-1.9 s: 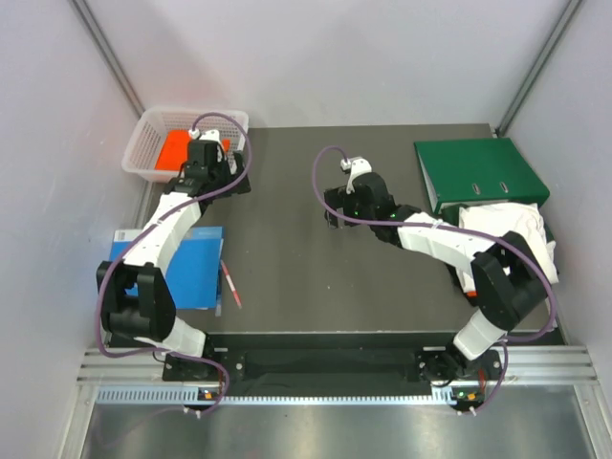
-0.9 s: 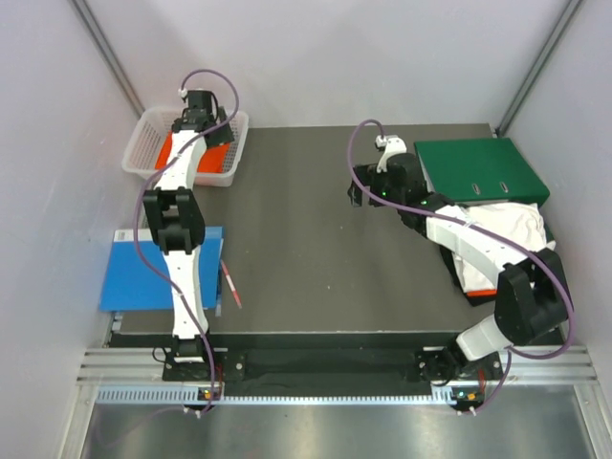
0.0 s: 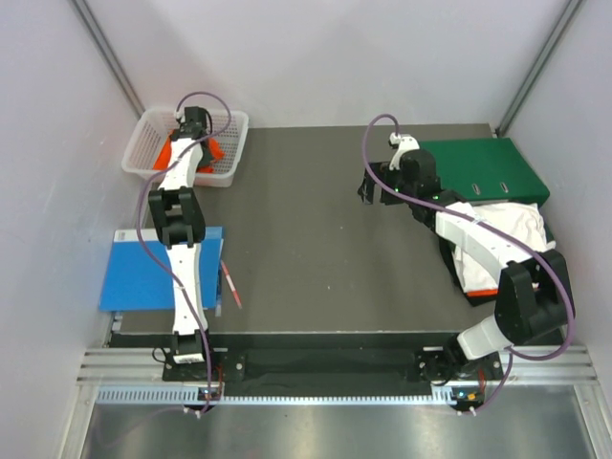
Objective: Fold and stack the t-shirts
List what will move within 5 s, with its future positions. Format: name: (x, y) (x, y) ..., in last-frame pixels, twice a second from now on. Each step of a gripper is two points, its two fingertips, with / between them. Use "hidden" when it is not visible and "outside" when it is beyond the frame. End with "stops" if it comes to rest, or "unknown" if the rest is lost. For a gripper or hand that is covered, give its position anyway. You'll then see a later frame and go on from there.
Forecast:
orange t-shirt: (189, 153) (223, 106) (314, 139) (322, 206) (326, 240) (327, 247) (327, 247) (324, 243) (301, 240) (266, 241) (265, 241)
robot's left gripper: (199, 169)/(200, 169) (193, 135)/(194, 135) (302, 138)/(303, 138) (295, 231)/(326, 240) (317, 216)/(347, 225) (340, 225)/(369, 236) (351, 239)/(352, 239) (334, 216)/(334, 216) (250, 194)/(250, 194) (198, 223)/(231, 216) (217, 227)/(251, 223)
robot's right gripper: (360, 190)/(390, 188) (359, 199)/(387, 196) (374, 186)/(404, 187) (390, 183)/(422, 186) (383, 199)/(413, 202) (383, 199)/(413, 202) (400, 194)/(431, 200) (395, 200)/(424, 205) (381, 209)/(407, 212) (357, 225)/(382, 226) (356, 227)/(380, 228)

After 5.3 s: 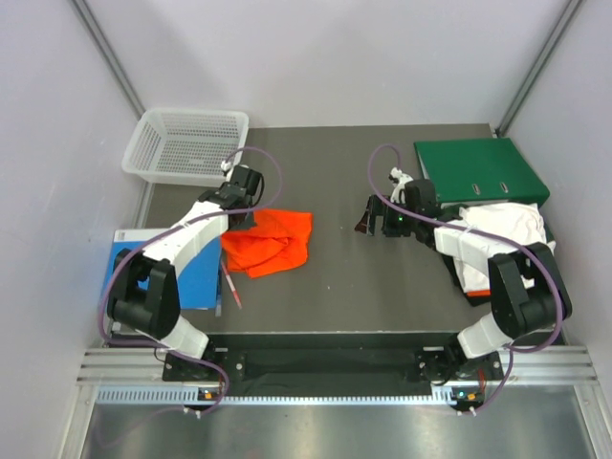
orange t-shirt: (265, 241) (328, 233) (340, 233) (281, 250) (275, 265) (302, 250) (331, 234) (323, 238) stops
red and white pen: (230, 284) (230, 284) (230, 284) (230, 284) (230, 284) (242, 279) (262, 270) (271, 267) stops
robot's left gripper: (241, 226)/(241, 226) (349, 198)/(349, 198) (310, 150)/(311, 150) (234, 195)/(234, 195) (236, 204)/(236, 204) (235, 204)/(235, 204) (223, 213)/(238, 210) (236, 219)/(269, 214) (272, 204)/(301, 207) (288, 207)/(305, 210) (287, 210)/(287, 210)
robot's right gripper: (356, 228)/(380, 228) (391, 207)/(420, 213) (411, 211)/(440, 221) (381, 226)/(408, 230) (331, 258)/(350, 258) (328, 259)/(328, 259) (385, 213)/(385, 213) (383, 229)/(383, 229) stops

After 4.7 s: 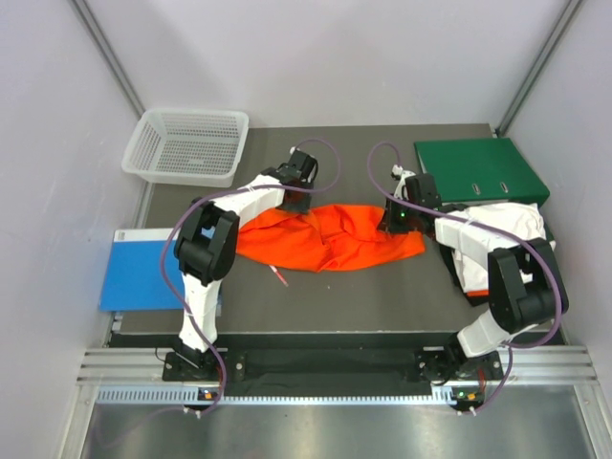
orange t-shirt: (321, 238) (321, 238) (316, 235) (316, 236) (316, 236) (316, 236) (316, 236) (318, 235) (335, 224) (335, 214) (298, 219)
red and white pen: (272, 267) (272, 267) (272, 267) (272, 267) (272, 267) (272, 267) (272, 267) (272, 267) (280, 261) (290, 254) hidden
robot's left gripper: (288, 210)/(301, 212) (282, 204)/(282, 204) (270, 181)/(270, 181) (271, 190)/(271, 190) (272, 192)/(272, 192) (272, 195)/(272, 195) (272, 195)/(272, 195) (272, 195)/(272, 195) (266, 187)/(266, 187) (217, 147)/(217, 147) (147, 141)/(147, 141)
robot's right gripper: (379, 227)/(379, 227) (380, 228)/(380, 228) (374, 221)/(401, 223) (387, 214)/(408, 221) (369, 223)/(380, 236) (368, 212)/(376, 222) (372, 210)/(380, 218) (379, 217)/(380, 217) (386, 186)/(386, 186) (421, 156)/(421, 156) (463, 166)/(463, 166)

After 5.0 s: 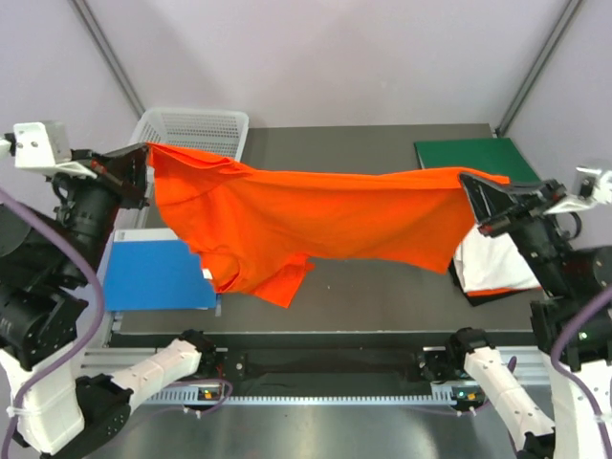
orange t-shirt: (296, 218) (334, 239) (337, 260) (337, 244) (336, 226) (335, 203) (338, 214) (336, 260) (333, 253) (334, 247) (335, 253)
robot's left gripper: (147, 141)/(147, 141) (171, 123)/(171, 123) (270, 149)/(270, 149) (257, 142)/(257, 142) (248, 118)/(248, 118) (156, 71)/(156, 71) (176, 85)/(176, 85) (259, 149)/(259, 149) (260, 144)/(260, 144) (251, 176)/(251, 176) (244, 190)/(244, 190)
robot's right gripper: (463, 166)/(463, 166) (472, 167)/(472, 167) (418, 179)/(418, 179) (401, 172)/(401, 172) (411, 142)/(411, 142) (492, 118)/(492, 118) (495, 142)/(495, 142) (406, 185)/(406, 185) (388, 165)/(388, 165) (392, 176)/(392, 176) (399, 187)/(399, 187)

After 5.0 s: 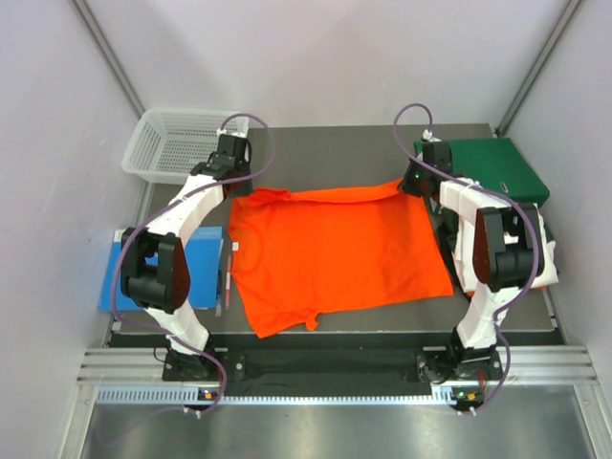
orange t-shirt: (335, 253) (335, 258) (335, 259) (336, 261) (337, 261) (337, 261) (337, 260) (337, 257) (336, 251) (329, 240) (329, 240)
robot's left gripper: (244, 192)/(244, 192) (242, 215)/(242, 215) (248, 230)/(248, 230) (252, 252)/(252, 252) (235, 257)/(268, 257) (232, 223)/(260, 220) (248, 224)/(248, 224) (255, 224)/(255, 224) (261, 205)/(261, 205) (260, 186)/(260, 186) (253, 180)/(268, 179)
robot's right gripper: (400, 188)/(400, 188) (401, 207)/(401, 207) (402, 219)/(402, 219) (405, 219)/(405, 219) (395, 215)/(422, 223) (402, 207)/(431, 214) (395, 196)/(395, 196) (385, 206)/(385, 206) (383, 199)/(383, 199) (380, 182)/(380, 182) (396, 176)/(418, 177)

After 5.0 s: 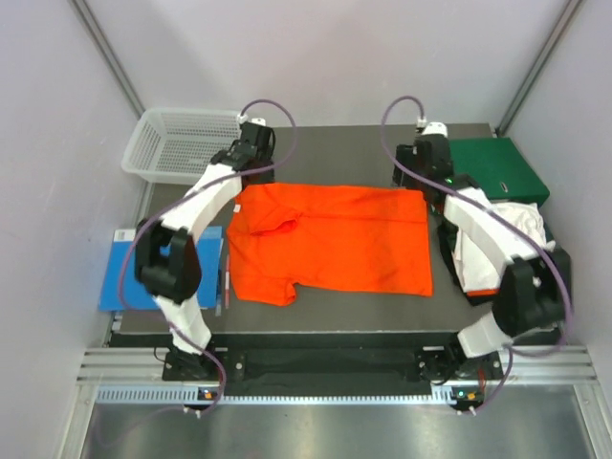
robot's left gripper: (253, 180)/(268, 179) (246, 248)/(279, 243) (260, 285)/(294, 285) (259, 282)/(292, 283) (265, 290)/(299, 294) (274, 292)/(292, 293) (254, 291)/(282, 292) (257, 305)/(257, 305) (267, 283)/(268, 283) (267, 258)/(267, 258) (250, 229)/(275, 234)
robot's right gripper: (396, 176)/(418, 177) (408, 231)/(438, 242) (403, 290)/(428, 306) (403, 289)/(422, 305) (411, 288)/(411, 288) (410, 281)/(410, 281) (410, 275)/(410, 275) (407, 275)/(407, 275) (411, 262)/(411, 262) (408, 249)/(408, 249) (402, 238)/(402, 238)

